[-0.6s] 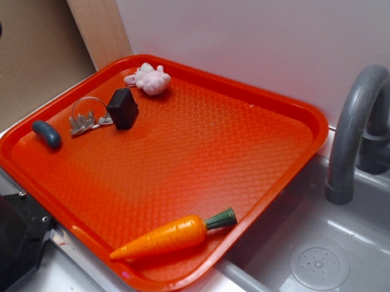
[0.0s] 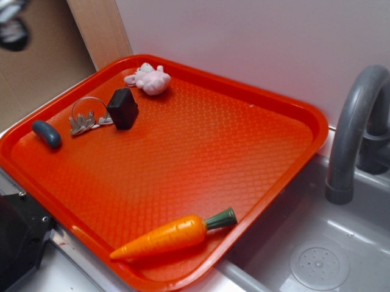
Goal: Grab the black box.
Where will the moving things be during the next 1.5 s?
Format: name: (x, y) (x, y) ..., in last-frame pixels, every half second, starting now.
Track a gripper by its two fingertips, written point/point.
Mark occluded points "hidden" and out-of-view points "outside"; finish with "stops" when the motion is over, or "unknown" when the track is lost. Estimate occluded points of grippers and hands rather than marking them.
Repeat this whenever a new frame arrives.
robot's right gripper: outside/(18, 40) (69, 64)/(104, 63) (116, 112)/(141, 118) (115, 101)/(134, 106)

